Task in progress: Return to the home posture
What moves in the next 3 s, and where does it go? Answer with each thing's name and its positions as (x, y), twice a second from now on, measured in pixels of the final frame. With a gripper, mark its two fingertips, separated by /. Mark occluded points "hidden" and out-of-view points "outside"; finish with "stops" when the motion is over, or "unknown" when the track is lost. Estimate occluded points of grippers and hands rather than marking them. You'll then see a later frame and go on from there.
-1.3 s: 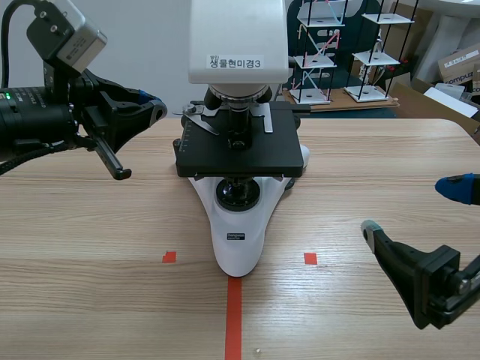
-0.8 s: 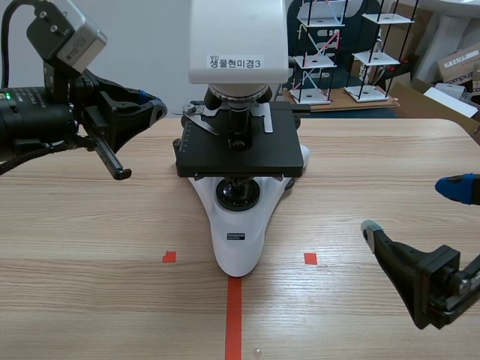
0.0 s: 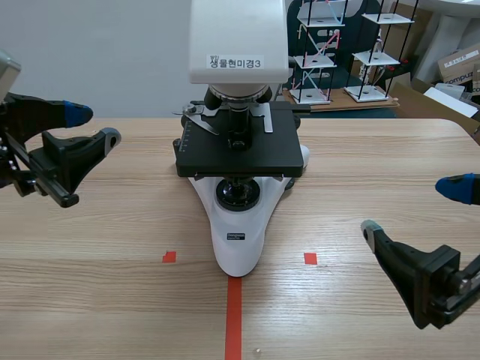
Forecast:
left gripper: (90, 113)/(116, 136) (77, 138)/(117, 174) (63, 162)/(117, 212) (52, 180)/(117, 242) (52, 175)/(119, 237) (51, 169)/(121, 233) (51, 164)/(122, 229)

